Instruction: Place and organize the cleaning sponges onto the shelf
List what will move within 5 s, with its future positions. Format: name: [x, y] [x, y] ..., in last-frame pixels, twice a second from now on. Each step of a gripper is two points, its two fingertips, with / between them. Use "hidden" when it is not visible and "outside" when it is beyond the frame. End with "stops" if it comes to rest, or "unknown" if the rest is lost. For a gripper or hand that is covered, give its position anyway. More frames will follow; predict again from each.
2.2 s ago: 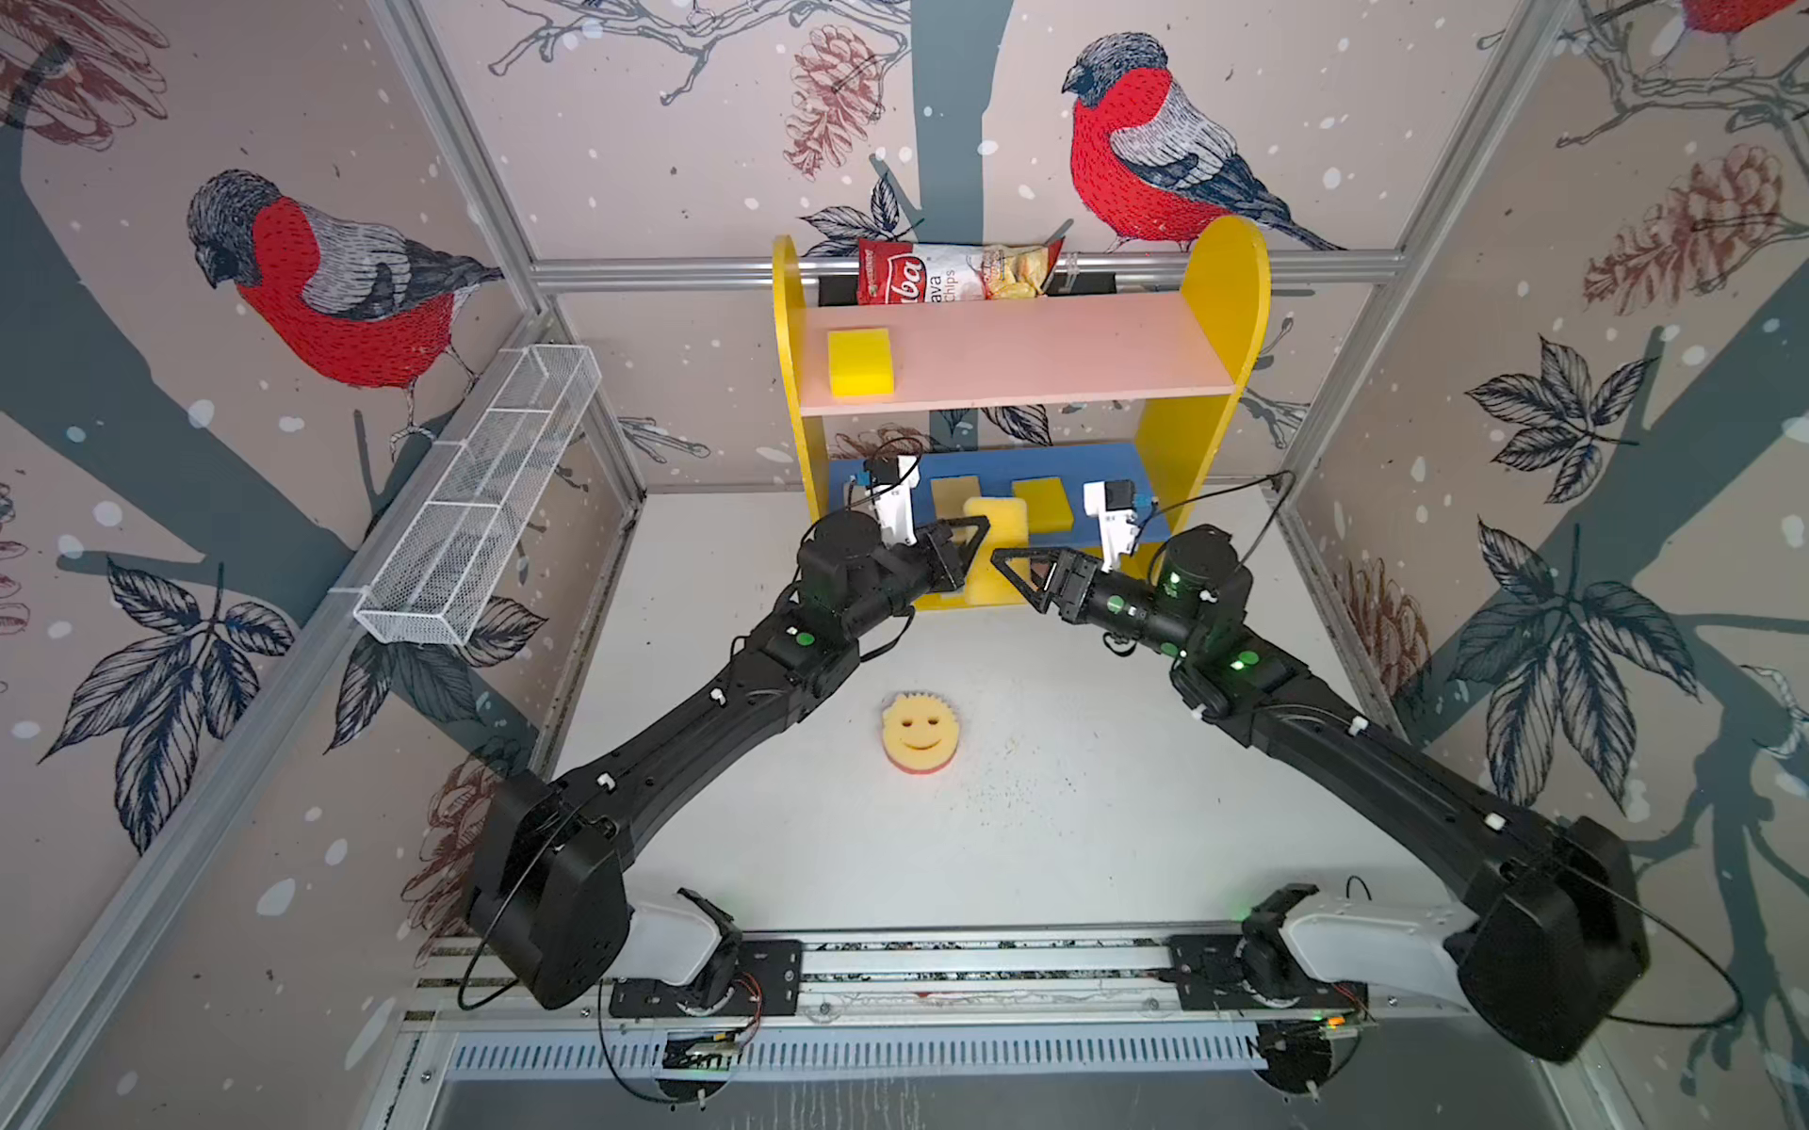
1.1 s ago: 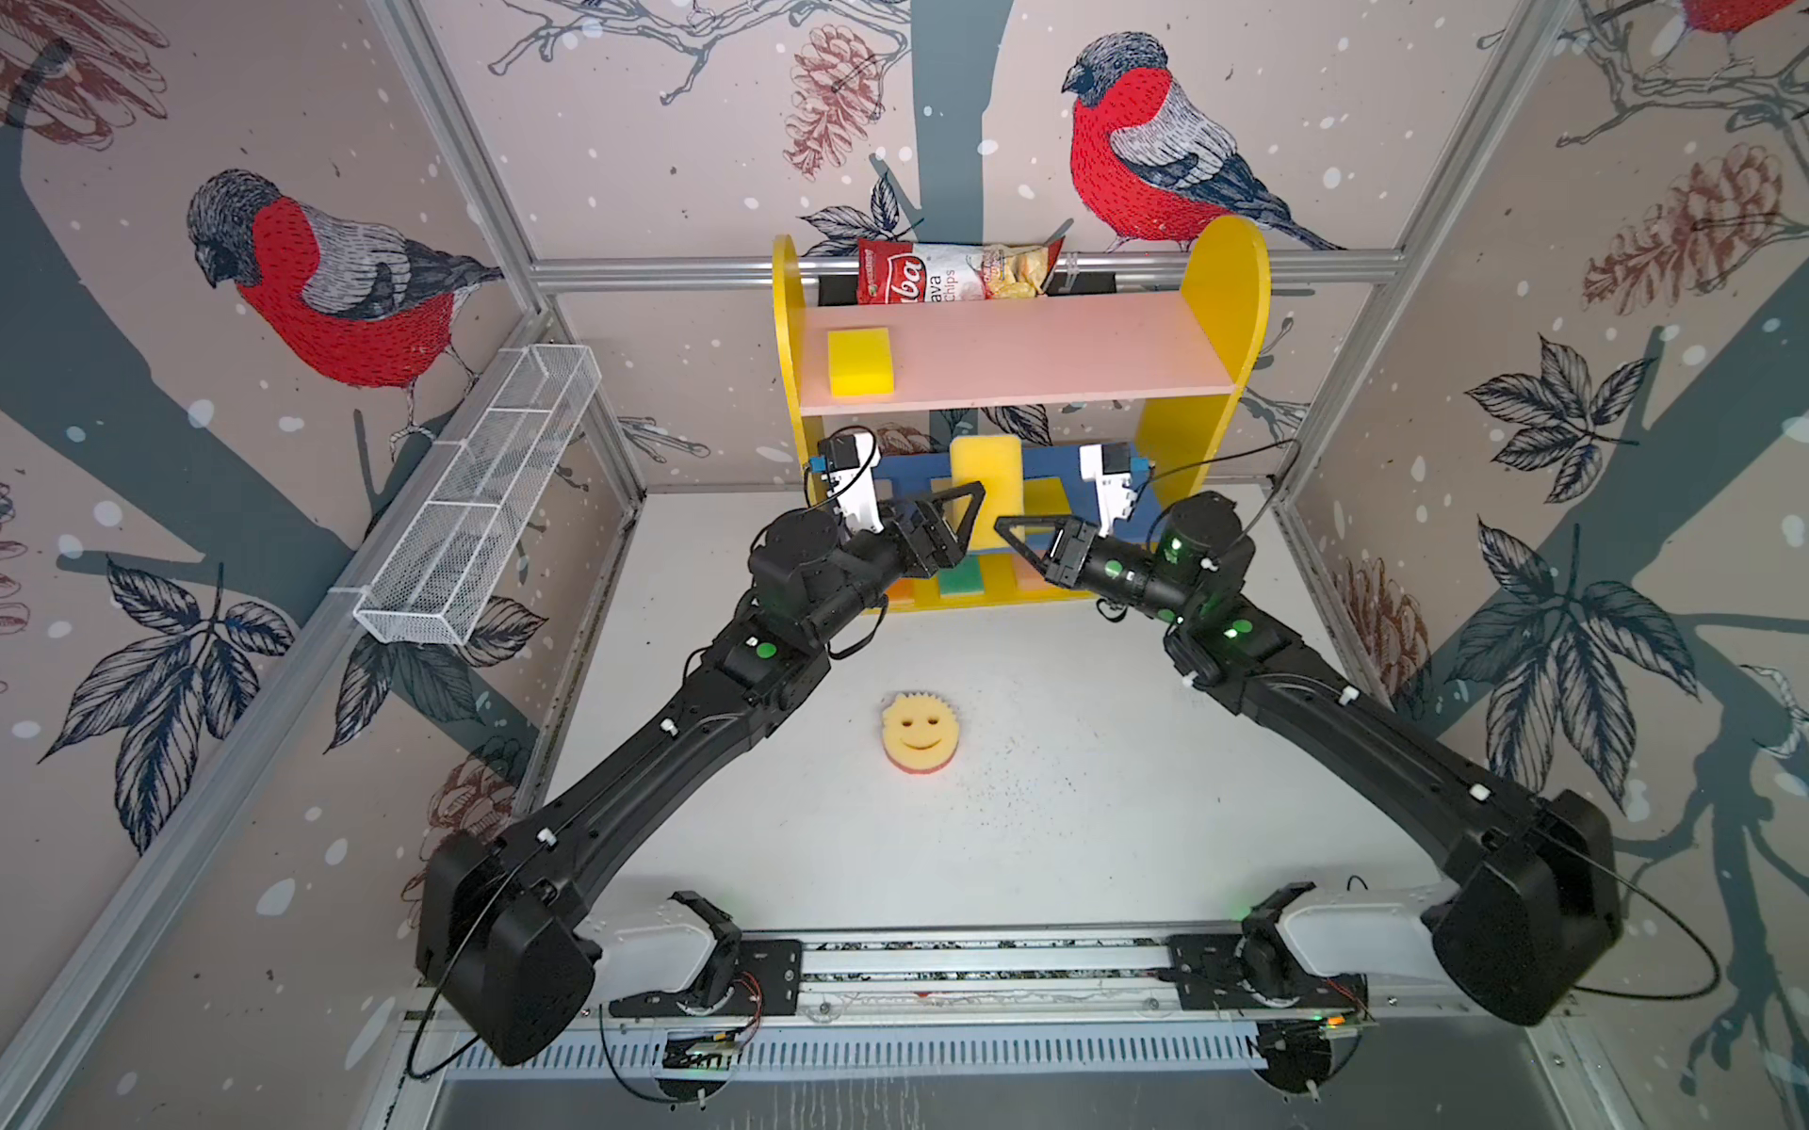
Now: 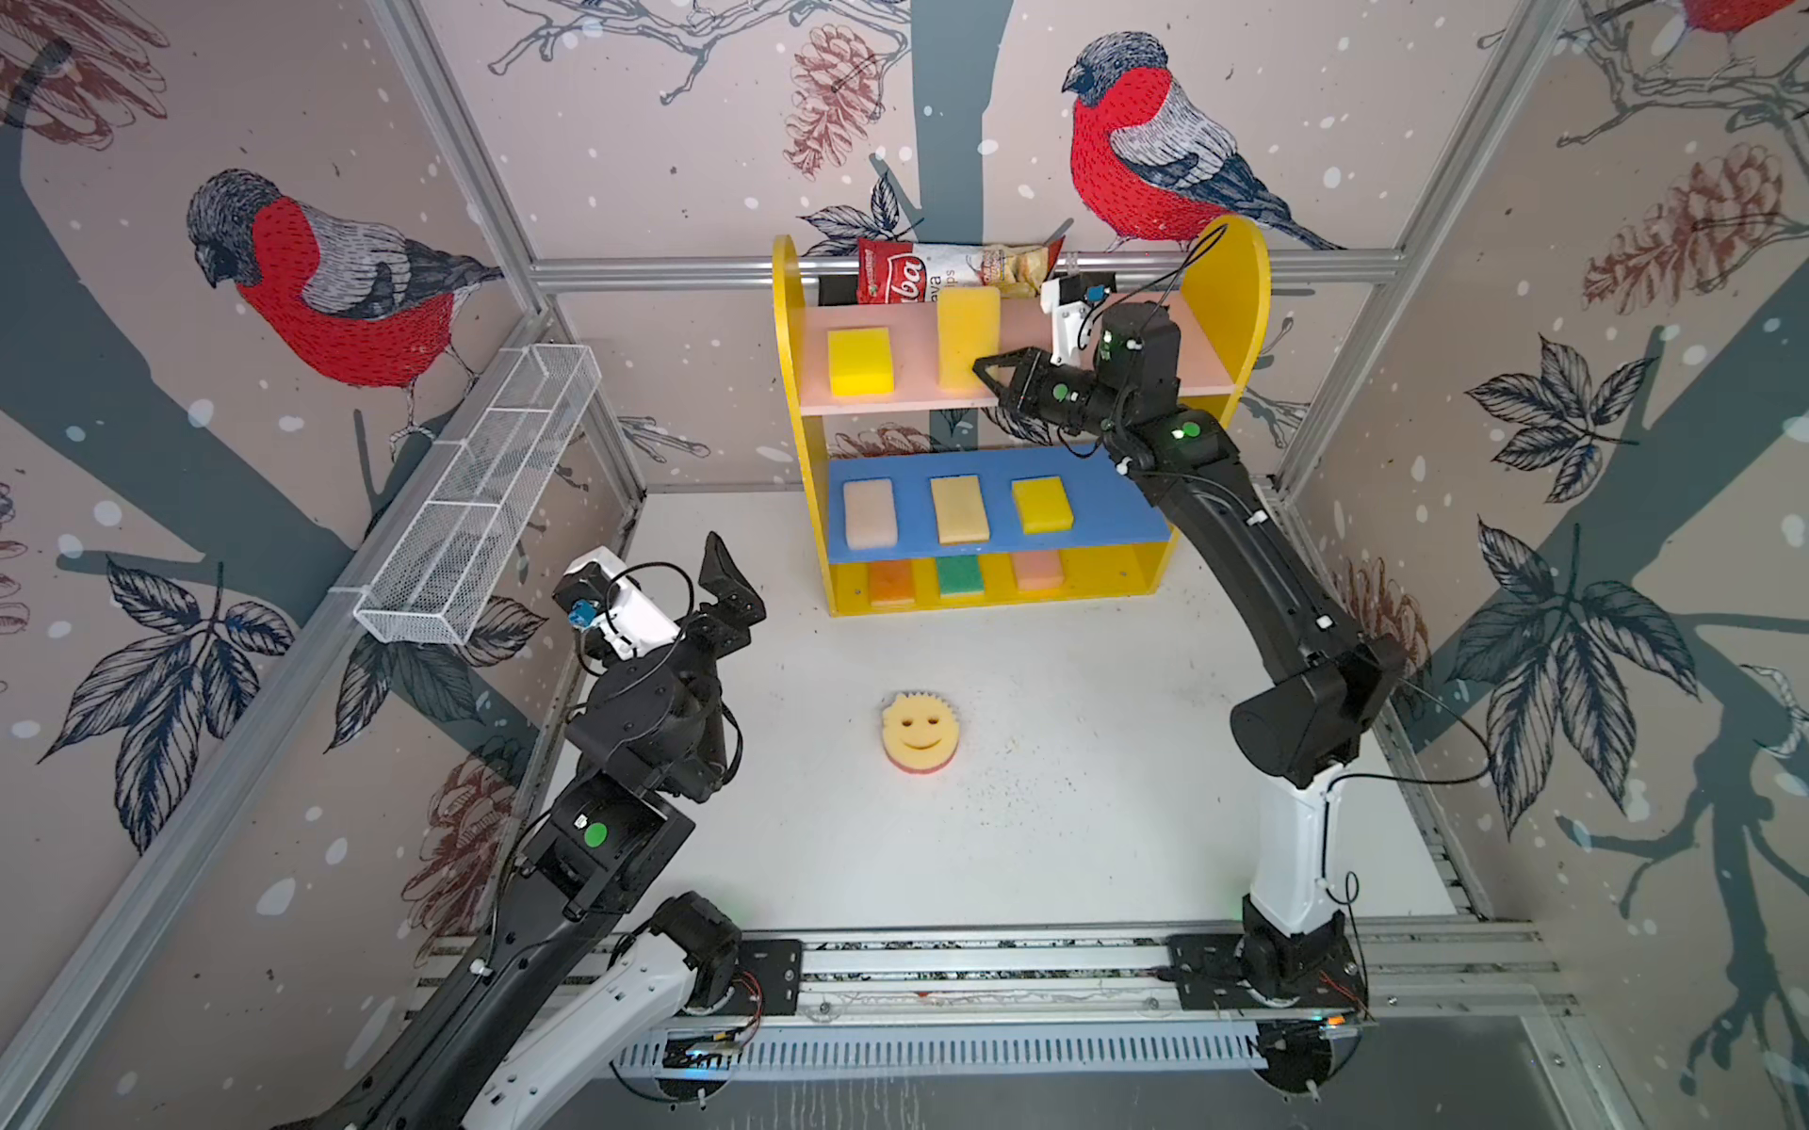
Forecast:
robot's right gripper: [975, 366]/[976, 367] [965, 363]/[976, 368] [967, 353]/[986, 361] [968, 348]/[989, 358] [964, 349]/[997, 356] [966, 357]/[983, 359] [976, 361]/[981, 361] [985, 359]/[988, 360] [982, 359]/[990, 360] [989, 354]/[1018, 360] [984, 349]/[1022, 358]

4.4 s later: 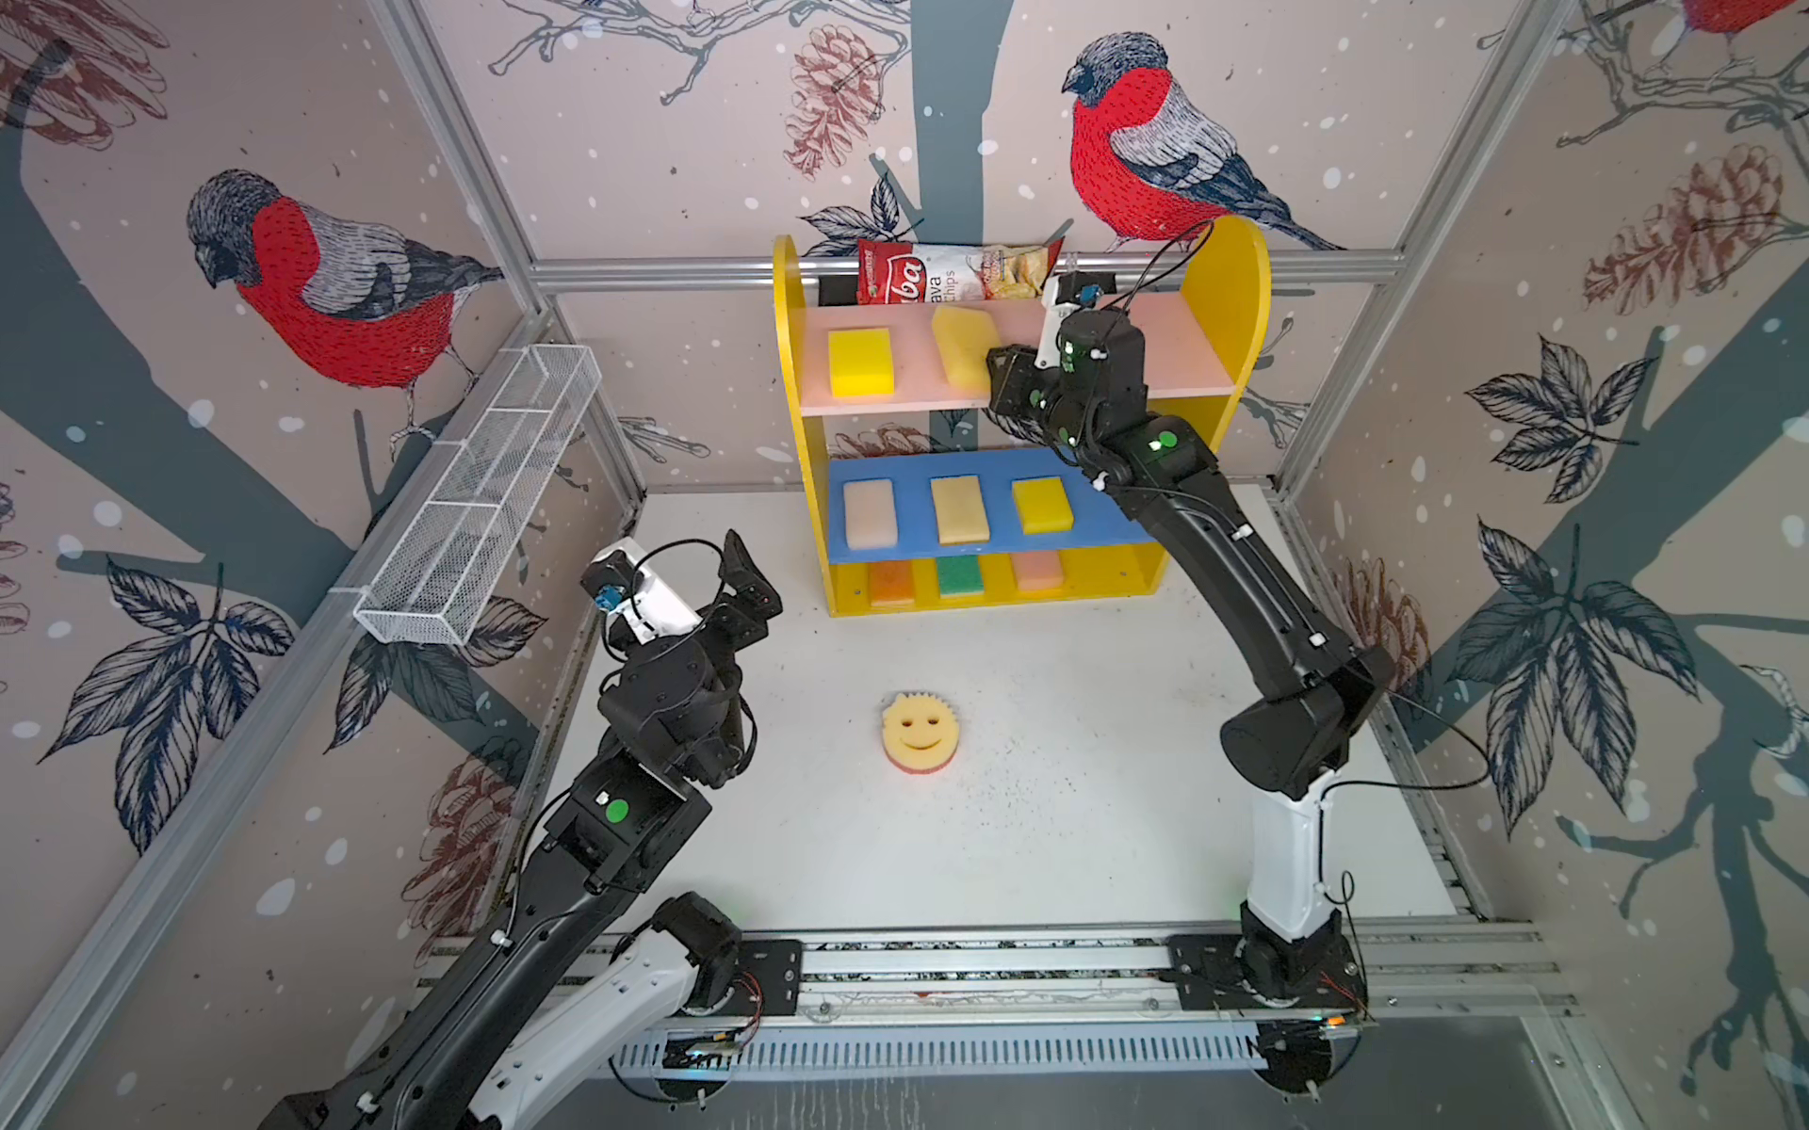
robot's left gripper: [658, 573]/[734, 535] [656, 574]/[733, 535] [657, 575]/[734, 536] [657, 576]/[733, 537] [651, 580]/[728, 540] [652, 581]/[729, 541] [650, 583]/[727, 544] [650, 585]/[727, 544] [650, 586]/[727, 546] [659, 582]/[736, 543] [711, 535]/[768, 513]
robot's right gripper: [990, 356]/[1010, 360] [987, 349]/[1023, 358] [974, 349]/[1014, 359] [961, 352]/[1000, 361] [970, 361]/[1010, 371] [1012, 400]/[1015, 401] [981, 399]/[983, 399] [965, 391]/[966, 391] [963, 383]/[965, 383] [989, 419]/[991, 420] [1060, 442]/[1068, 444]

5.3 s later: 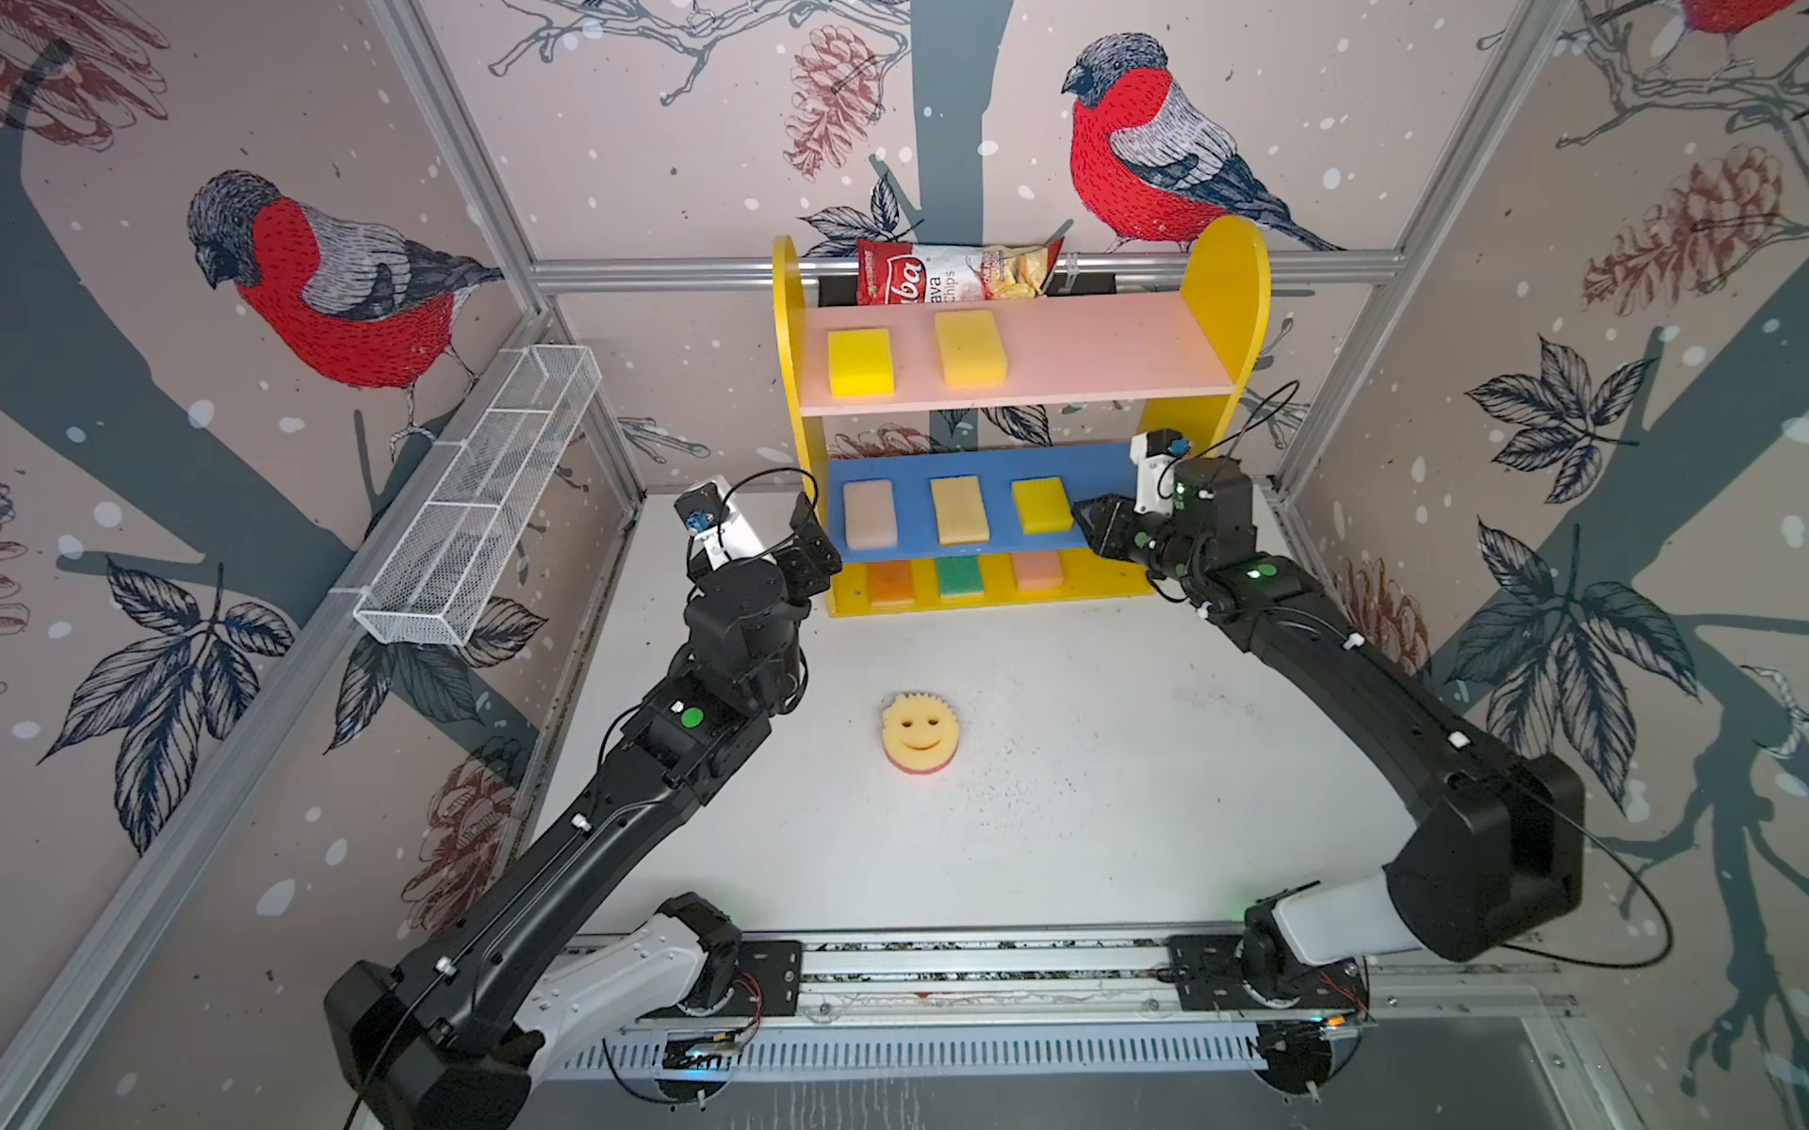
round smiley face sponge: [919, 732] [919, 732] [919, 732] [919, 732] [908, 729] [918, 709] [942, 693] [949, 636] [972, 574] [992, 548] [1000, 540]
robot's left gripper: [733, 524]/[803, 497] [750, 597]/[810, 562] [770, 698]/[825, 667] [822, 718]/[872, 696] [864, 714]/[904, 700] [854, 723]/[897, 702] [883, 687]/[931, 662] [940, 643]/[952, 638] [964, 572]/[971, 570] [990, 551]/[995, 549] [998, 545]/[1002, 544]
robot's right gripper: [1072, 507]/[1088, 510] [997, 666]/[1016, 664] [955, 717]/[989, 714] [915, 707]/[954, 709] [921, 720]/[939, 722] [934, 697]/[936, 697] [968, 685]/[971, 685] [965, 631]/[971, 630] [1047, 567]/[1082, 571] [1034, 570]/[1048, 570] [1028, 563]/[1031, 562]

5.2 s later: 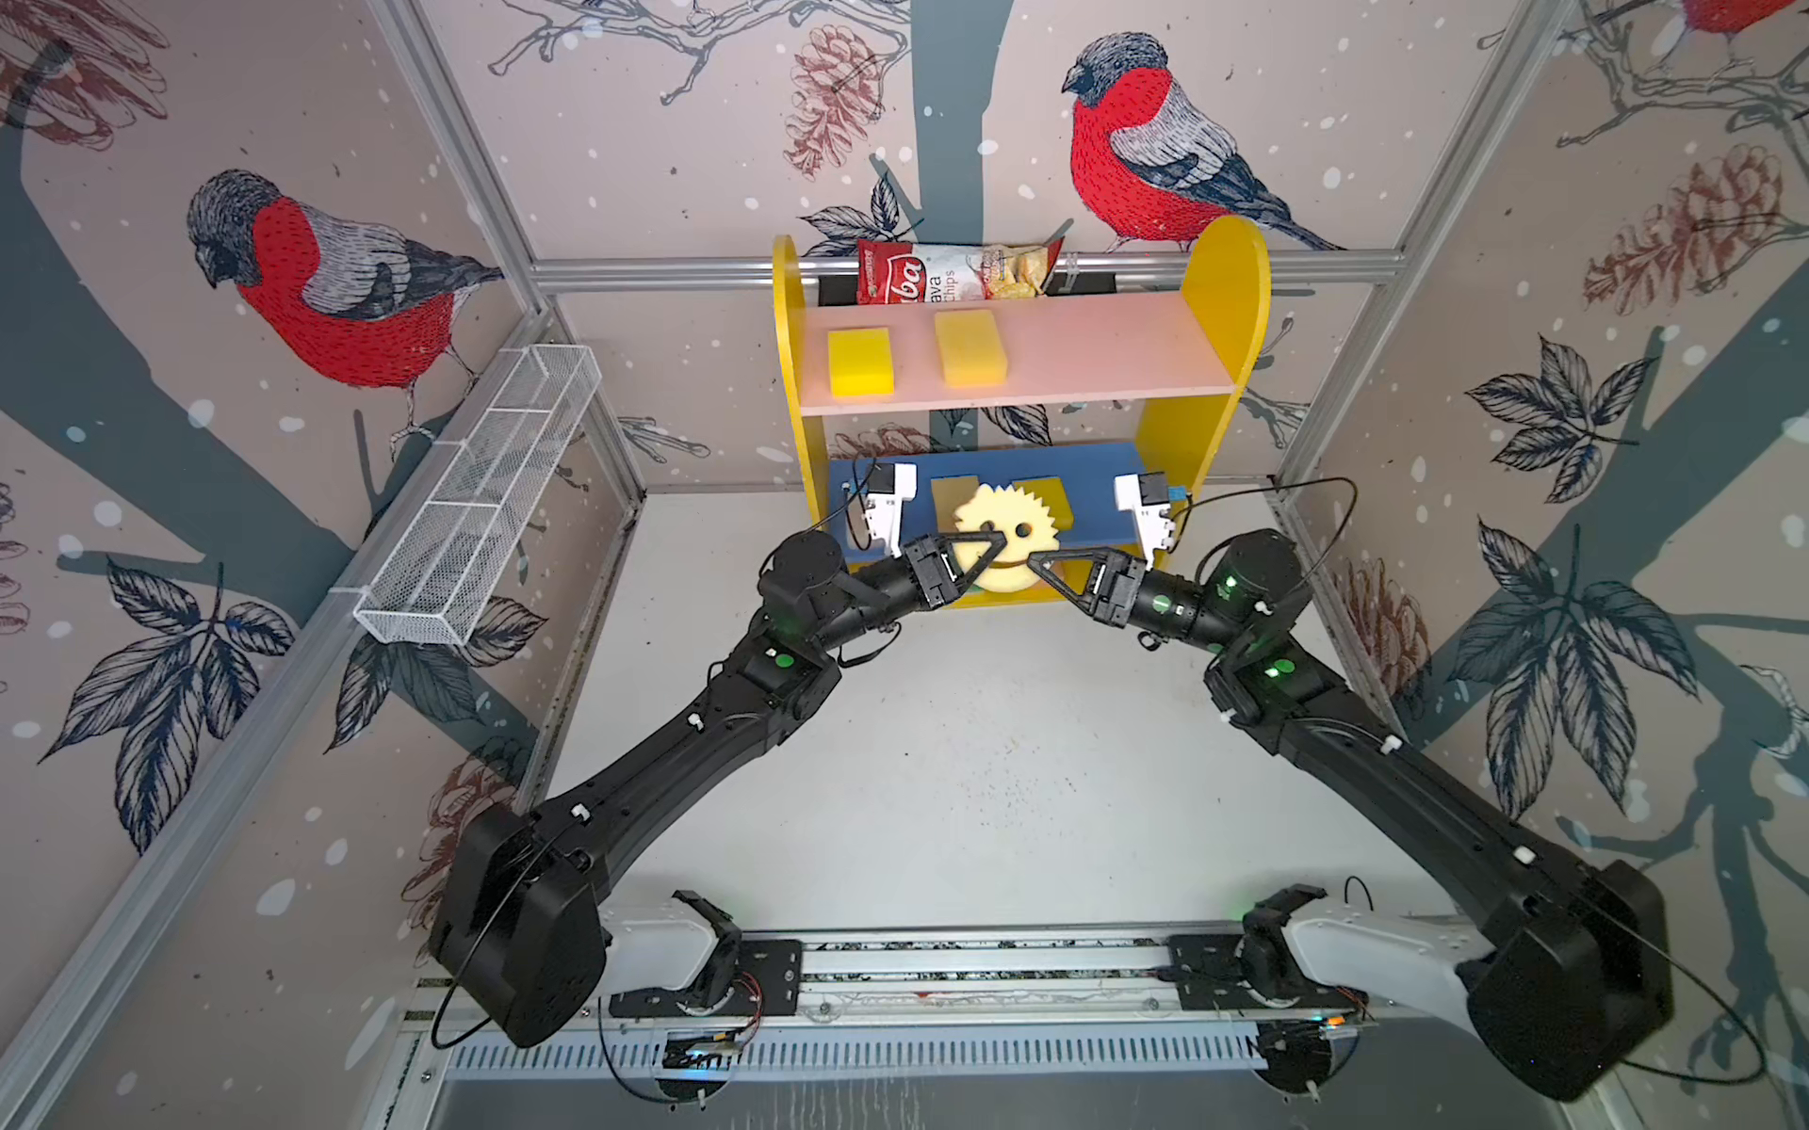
round smiley face sponge: [1003, 537] [1050, 498] [1096, 444] [1117, 393] [1136, 342] [1100, 342] stops
robot's left gripper: [1000, 542]/[1005, 540] [969, 535]/[994, 530] [955, 630]/[992, 630] [973, 627]/[1017, 626] [970, 622]/[1014, 621] [939, 605]/[987, 603] [870, 584]/[926, 581] [857, 594]/[914, 589] [857, 598]/[913, 591] [834, 591]/[892, 581] [741, 594]/[802, 572]
robot's right gripper: [1029, 558]/[1030, 558] [1074, 517]/[1075, 517] [1126, 483]/[1127, 483] [1144, 417]/[1146, 419] [1150, 373]/[1152, 376] [1113, 368]/[1116, 370] [1112, 362]/[1123, 374] [1109, 353]/[1128, 376] [1109, 339]/[1136, 372] stops

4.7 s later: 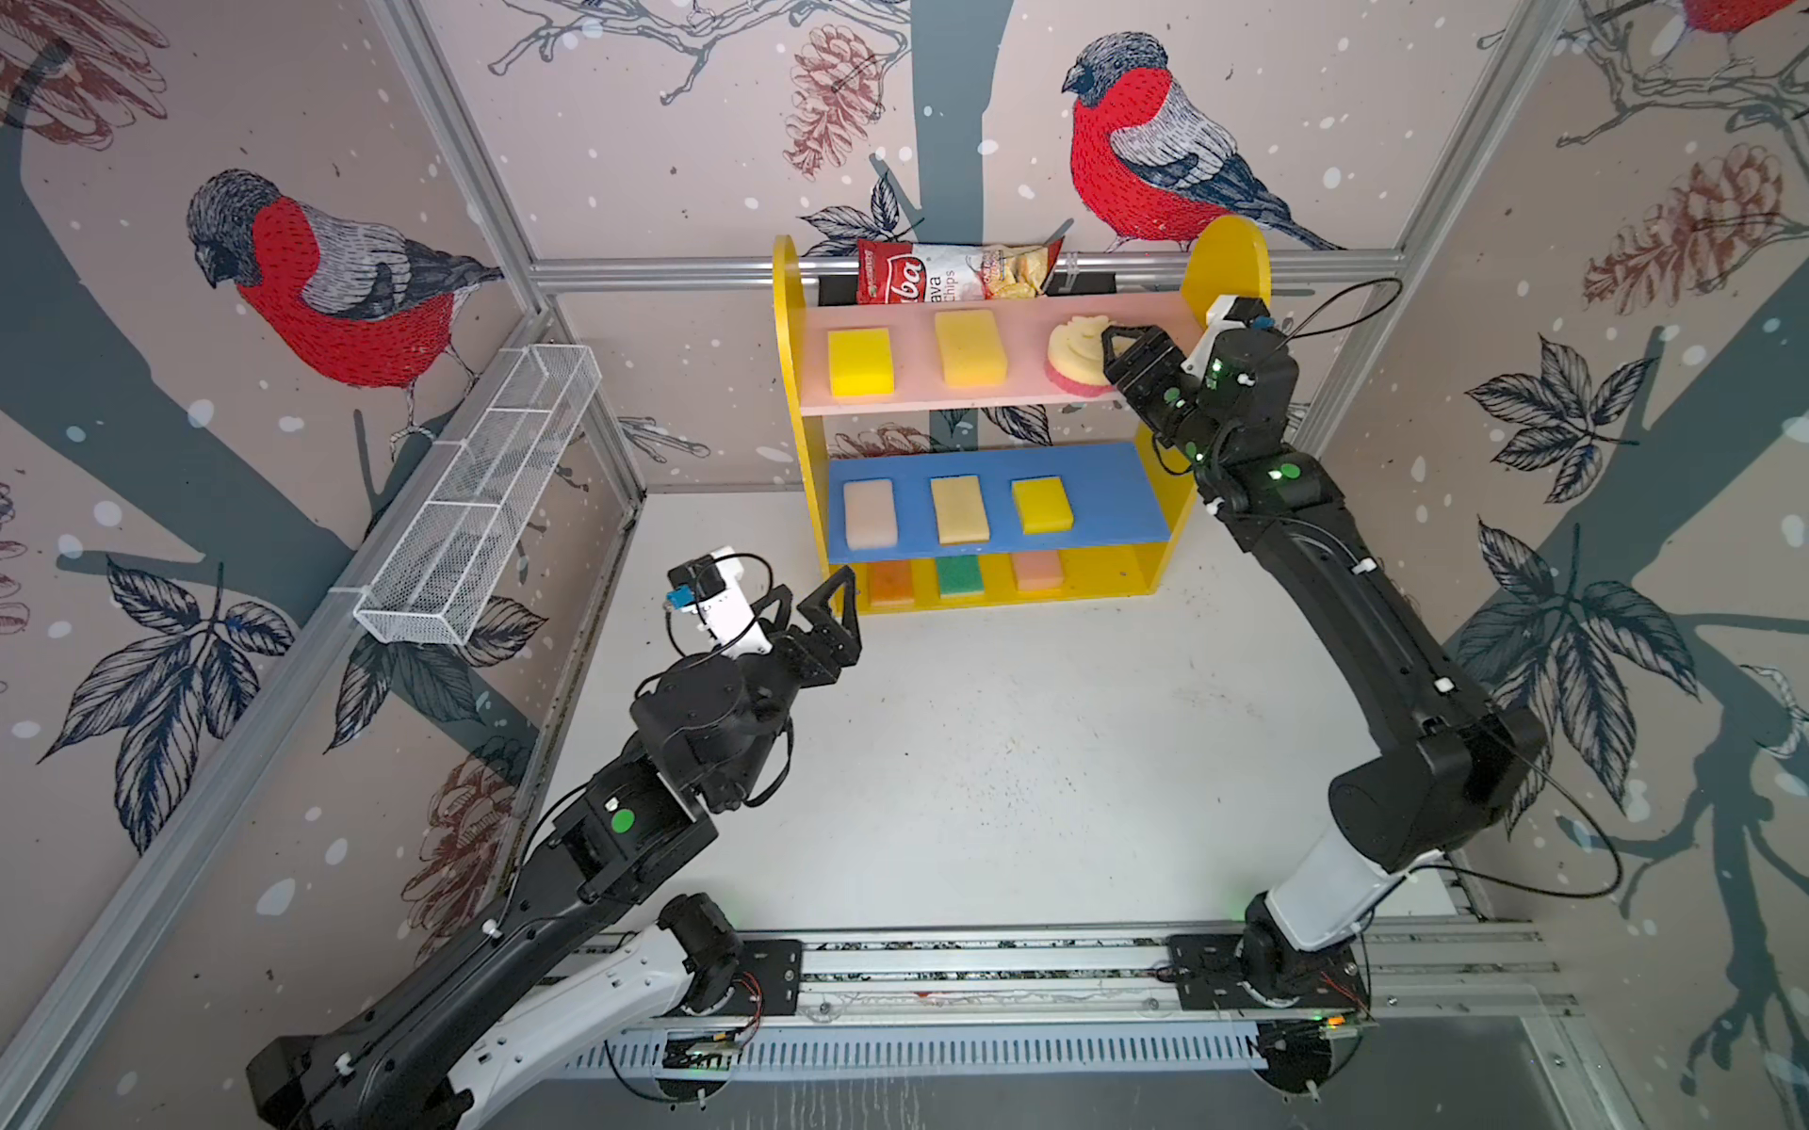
robot's left gripper: [790, 587]/[850, 572] [752, 593]/[815, 572] stops
robot's right gripper: [1105, 332]/[1134, 367] [1107, 323]/[1137, 360] [1121, 318]/[1156, 356] [1153, 367]/[1153, 368] [1110, 379]/[1111, 380] [1099, 374]/[1099, 374] [1101, 365]/[1102, 366] [1106, 362]/[1107, 363] [1099, 362]/[1100, 363] [1038, 352]/[1042, 354] [1018, 361]/[1029, 365]

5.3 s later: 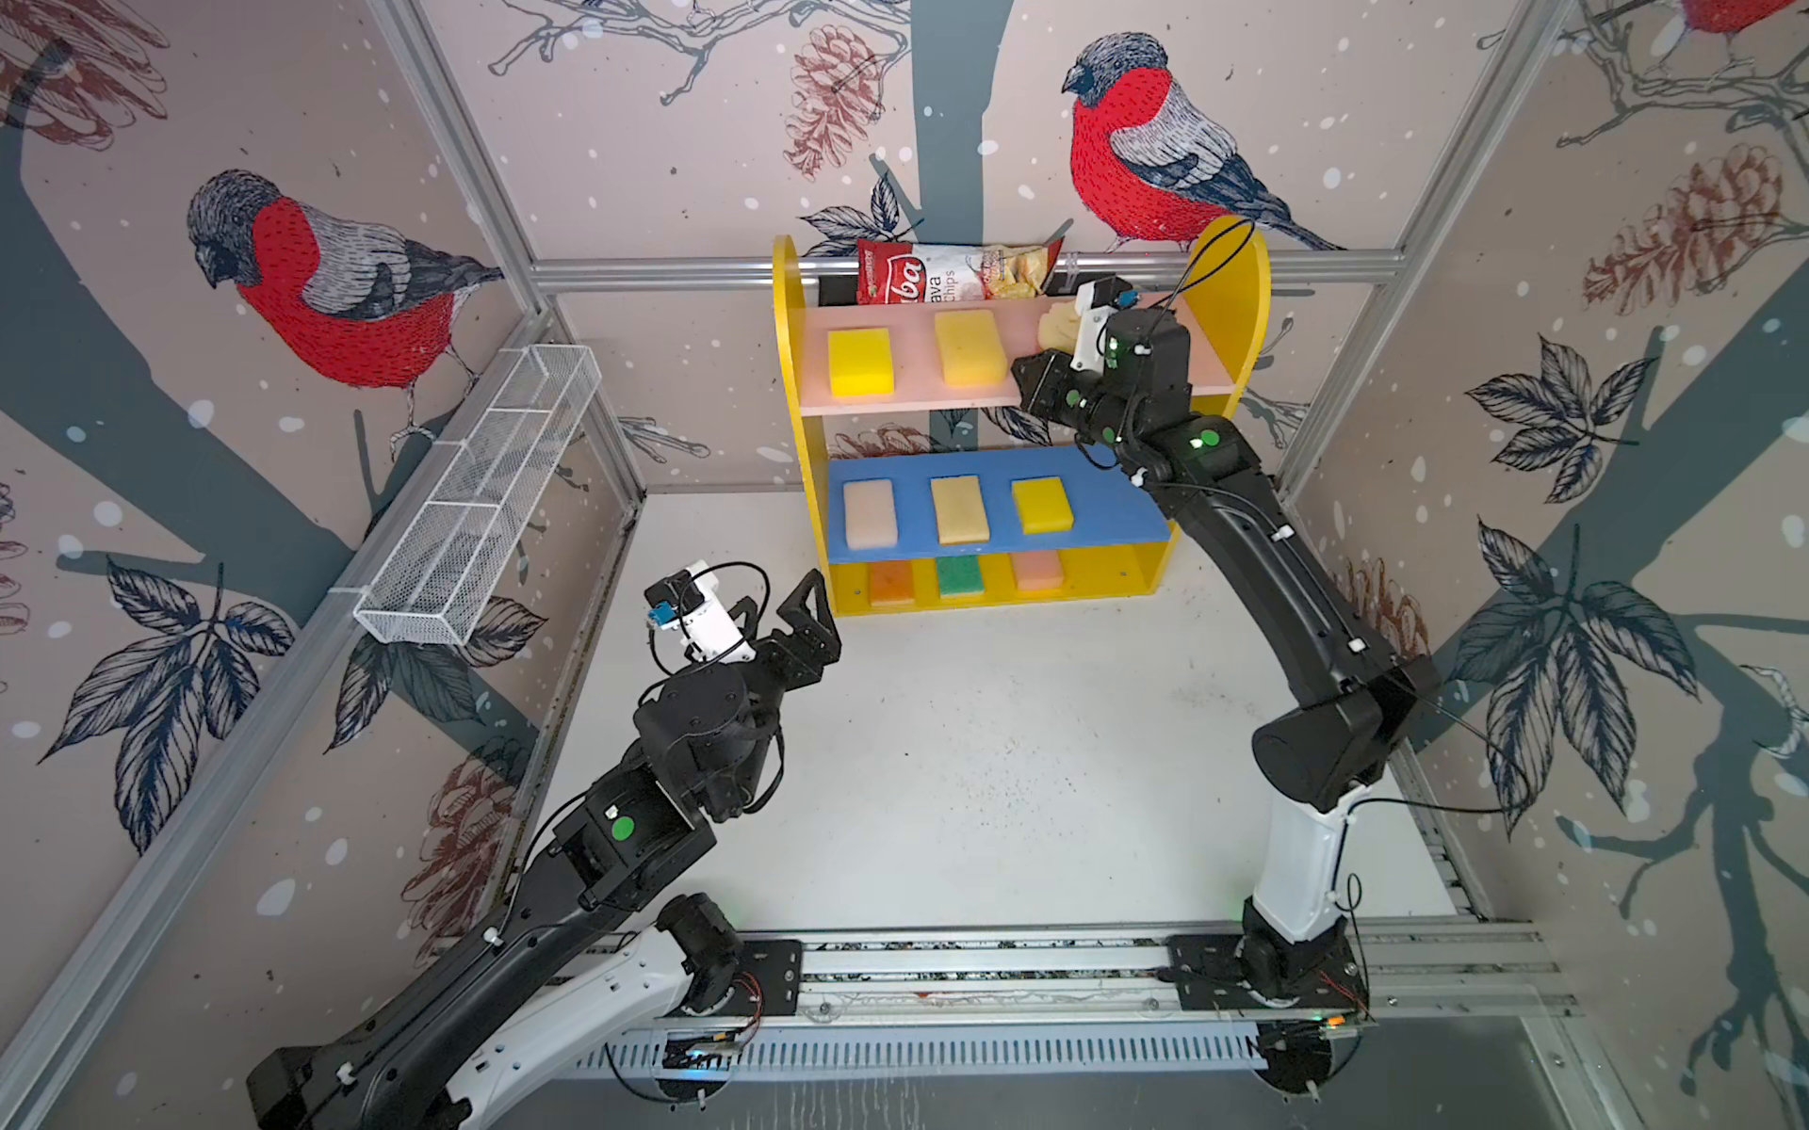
robot's left gripper: [753, 598]/[817, 574] [752, 598]/[816, 574] [753, 598]/[817, 574] [730, 593]/[796, 566] [628, 592]/[697, 554] [653, 589]/[727, 553] [689, 624]/[779, 601] [713, 629]/[800, 620] [688, 672]/[769, 655] [696, 662]/[770, 649] [680, 673]/[753, 659]
robot's right gripper: [1014, 363]/[1024, 367] [1007, 354]/[1017, 358] [1008, 354]/[1018, 358] [1093, 371]/[1140, 384] [1231, 424]/[1310, 458] [1239, 465]/[1310, 502] [1221, 512]/[1290, 545] [1183, 549]/[1258, 557] [1160, 596]/[1236, 586] [1169, 610]/[1245, 606] [1181, 630]/[1255, 637]

